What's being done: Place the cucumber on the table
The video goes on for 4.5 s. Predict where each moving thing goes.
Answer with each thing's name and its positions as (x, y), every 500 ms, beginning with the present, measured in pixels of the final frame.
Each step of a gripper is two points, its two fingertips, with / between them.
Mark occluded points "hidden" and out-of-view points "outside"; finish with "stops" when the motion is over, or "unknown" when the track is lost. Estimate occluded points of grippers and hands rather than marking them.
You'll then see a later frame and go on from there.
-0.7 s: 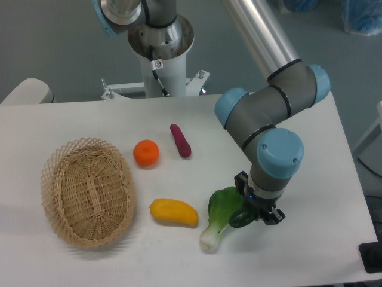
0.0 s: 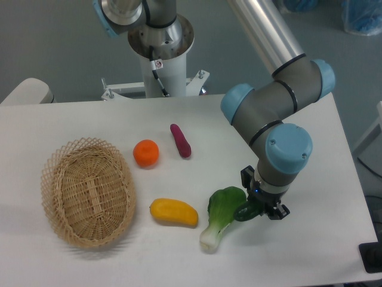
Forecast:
dark green cucumber: (261, 208) (263, 184) (264, 160) (252, 150) (240, 145) stops
gripper: (259, 207)/(257, 204) (263, 189)/(261, 185) (264, 164)/(262, 161) (244, 153)/(242, 149) (238, 151)/(234, 143) (242, 158)/(230, 132) (256, 168)/(243, 141) (268, 185)/(254, 157) (268, 201)/(251, 172) (263, 221)/(244, 191)

